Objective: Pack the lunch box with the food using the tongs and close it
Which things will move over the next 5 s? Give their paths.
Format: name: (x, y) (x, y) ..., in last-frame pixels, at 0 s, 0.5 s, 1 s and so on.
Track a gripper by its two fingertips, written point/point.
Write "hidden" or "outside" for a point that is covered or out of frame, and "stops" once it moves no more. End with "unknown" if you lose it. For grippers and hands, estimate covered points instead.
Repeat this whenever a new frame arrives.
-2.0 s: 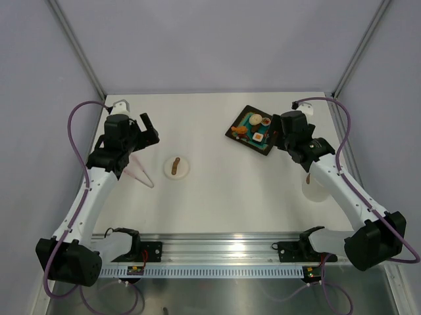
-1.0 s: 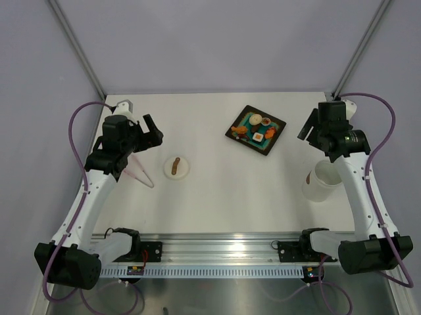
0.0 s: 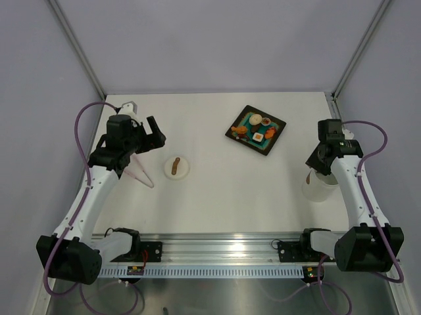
white cylindrical lunch box: (321, 181) (320, 182) (315, 154) (309, 140) (307, 136) stops
pink-tipped metal tongs: (137, 171) (137, 171) (137, 171) (137, 171) (137, 171) (137, 171) (137, 171) (137, 171) (138, 171) (140, 169) (158, 141)
robot's left gripper: (143, 142)/(165, 137) (143, 143)/(165, 137) (143, 143)/(165, 138) (140, 143)/(163, 138) (139, 143)/(161, 137) (132, 145)/(155, 138) (144, 153)/(165, 150) (133, 164)/(143, 159) (136, 167)/(143, 163) (141, 167)/(141, 167) (154, 133)/(154, 133)
robot's right gripper: (312, 167)/(318, 170) (314, 165)/(314, 165) (310, 138)/(310, 138) (303, 124)/(303, 124) (296, 116)/(303, 119) (271, 106)/(286, 109) (238, 126)/(254, 127) (219, 144)/(236, 143) (220, 147)/(237, 146) (221, 147)/(238, 147) (229, 144)/(247, 143)

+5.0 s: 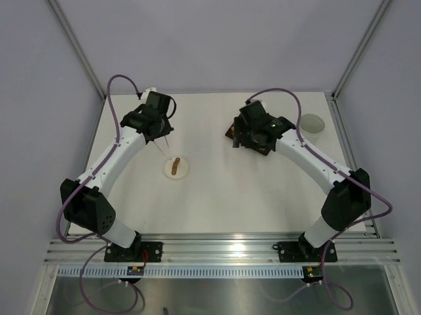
pink-tipped metal tongs: (160, 138) (211, 163) (231, 171) (245, 177) (245, 177) (245, 177) (244, 177) (245, 183) stops
robot's left gripper: (163, 131)/(163, 131) (217, 153)/(217, 153) (239, 167)/(241, 167) (235, 165)/(249, 165) (176, 127)/(194, 121) (162, 141)/(180, 136) (161, 143)/(180, 138) stops
robot's right gripper: (237, 143)/(254, 144) (286, 149)/(306, 156) (287, 160)/(307, 168) (285, 162)/(306, 171) (253, 173)/(273, 179) (238, 178)/(258, 183) (238, 178)/(249, 180) (239, 187)/(252, 185) (237, 185)/(257, 183) (237, 185)/(257, 185) (236, 186)/(253, 185)

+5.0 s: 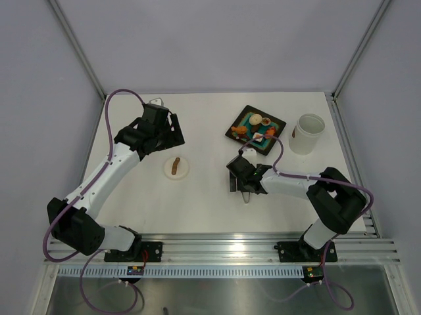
pink-tipped metal tongs: (245, 183) (244, 184) (248, 176) (258, 155) (260, 151) (259, 148) (258, 147) stops
robot's right gripper: (236, 186)/(253, 185) (240, 187)/(246, 186) (242, 177)/(245, 176) (259, 157)/(262, 157) (260, 157)/(266, 157) (258, 152)/(264, 152) (255, 150)/(264, 151) (255, 152)/(264, 153) (256, 153)/(264, 154) (254, 150)/(263, 151) (256, 149)/(262, 150)

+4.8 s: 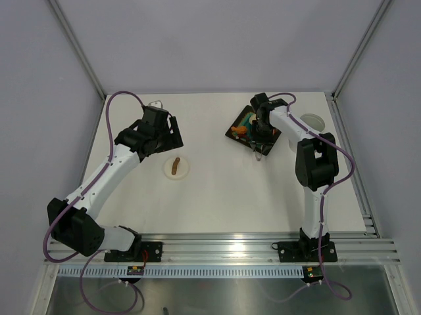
pink-tipped metal tongs: (257, 146) (260, 140) (266, 131) (293, 122) (308, 130) (309, 133) (308, 134) (308, 135) (308, 135) (308, 133) (303, 123)
robot's right gripper: (255, 150)/(262, 151) (258, 145)/(265, 146) (264, 137)/(271, 138) (289, 127)/(296, 129) (306, 132)/(314, 135) (305, 139)/(312, 142) (304, 139)/(311, 142) (304, 139)/(312, 142) (303, 139)/(312, 142) (306, 138)/(310, 140) (301, 126)/(303, 127)

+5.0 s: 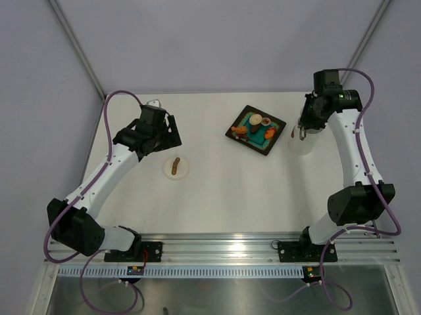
pink-tipped metal tongs: (305, 123) (275, 134) (270, 136) (270, 136) (269, 137) (269, 137) (268, 138) (268, 138) (272, 134) (289, 126) (300, 125)
robot's right gripper: (300, 126)/(303, 127) (271, 139)/(275, 140) (266, 142)/(272, 143) (267, 143)/(274, 144) (265, 143)/(272, 144) (265, 142)/(272, 144) (264, 144)/(272, 146) (266, 144)/(272, 145) (269, 139)/(275, 140) (280, 128)/(286, 129) (304, 130)/(310, 132)

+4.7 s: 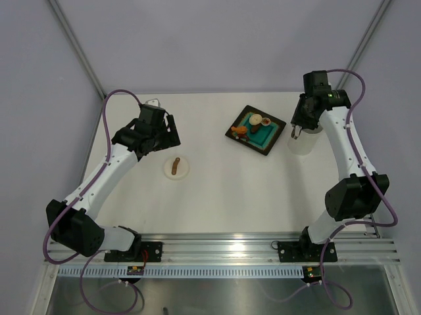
pink-tipped metal tongs: (299, 123) (301, 127) (303, 131) (306, 135) (306, 134) (307, 131) (302, 124) (286, 130) (270, 136) (268, 132) (267, 131)
robot's right gripper: (295, 125)/(301, 127) (305, 137)/(311, 139) (303, 139)/(309, 141) (303, 139)/(309, 141) (302, 137)/(310, 140) (305, 135)/(308, 136) (297, 128)/(300, 129) (269, 139)/(272, 140) (265, 145)/(269, 145) (264, 140)/(270, 141) (263, 139)/(270, 140)

